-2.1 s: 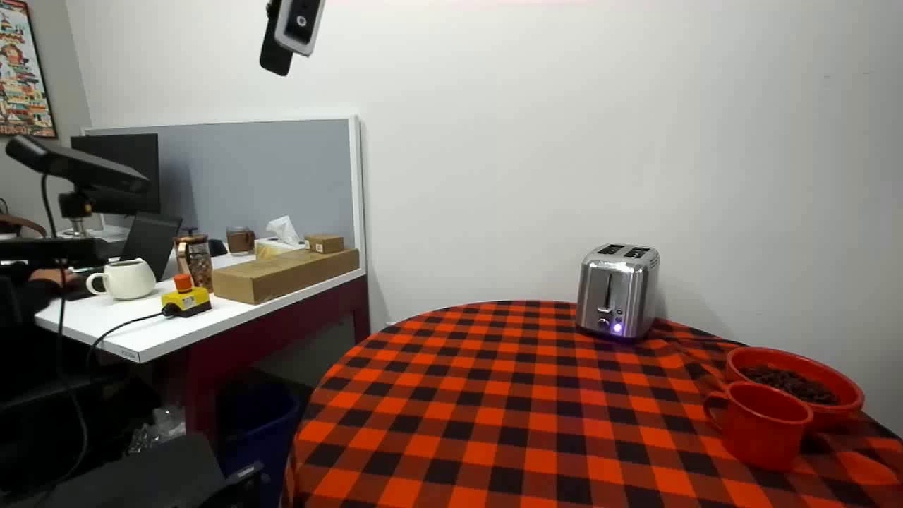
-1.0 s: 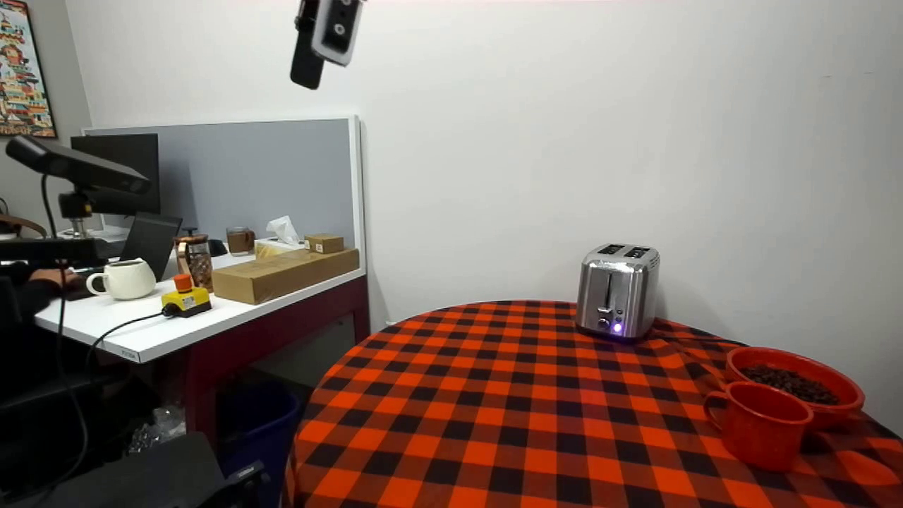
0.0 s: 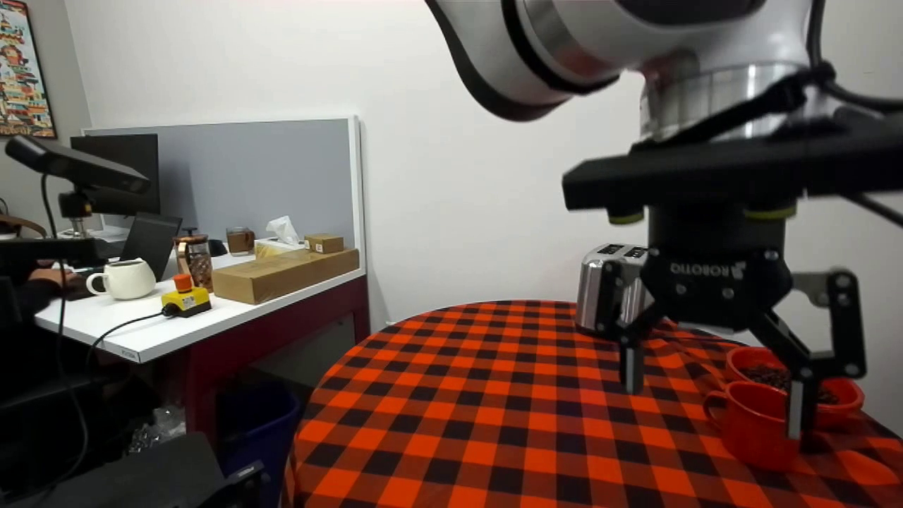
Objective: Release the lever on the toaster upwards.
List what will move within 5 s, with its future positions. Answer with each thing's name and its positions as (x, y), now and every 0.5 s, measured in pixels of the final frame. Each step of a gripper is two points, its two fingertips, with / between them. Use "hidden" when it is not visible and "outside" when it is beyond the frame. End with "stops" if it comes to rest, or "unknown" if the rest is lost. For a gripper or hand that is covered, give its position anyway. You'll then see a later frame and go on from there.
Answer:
gripper: (785, 430)/(638, 393) (741, 479)/(635, 442) (751, 470)/(659, 441) (728, 443)/(652, 420) (683, 412)/(623, 394) (687, 416)/(625, 397) (687, 418)/(625, 399) (677, 433)/(617, 412) (666, 413)/(609, 398) (671, 397)/(616, 389) (679, 380)/(626, 375)

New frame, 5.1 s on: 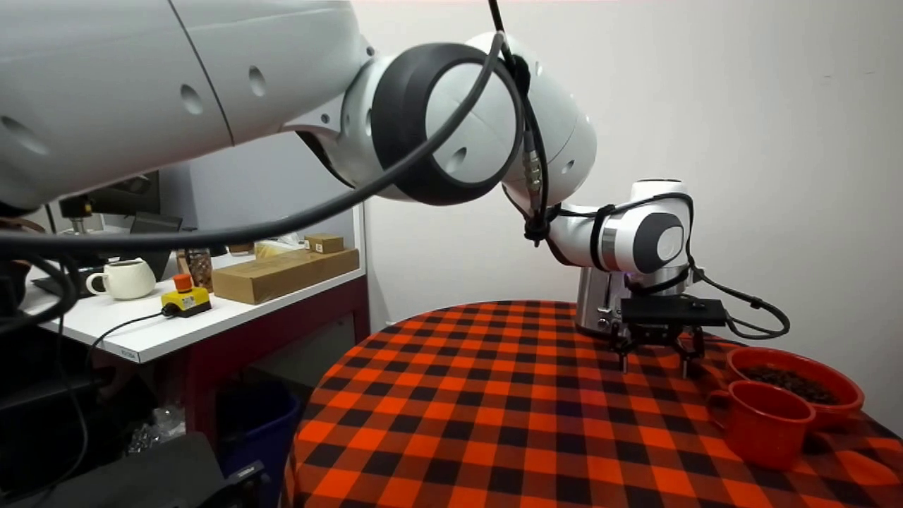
gripper: (680, 379)/(627, 375) (679, 370)/(628, 367) (674, 359)/(625, 356) (674, 355)/(626, 353) (671, 349)/(624, 347) (666, 341)/(620, 341) (665, 339)/(620, 340) (665, 331)/(620, 333) stops

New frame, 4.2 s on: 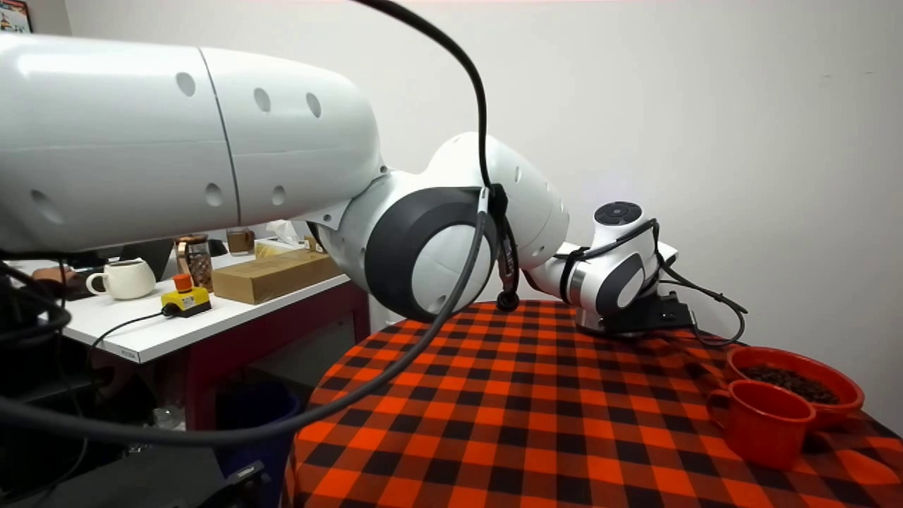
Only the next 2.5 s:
gripper: (665, 327)/(621, 331) (661, 332)/(616, 334) (652, 327)/(605, 325) (634, 315)/(586, 309) (623, 313)/(576, 304) (612, 312)/(568, 302)

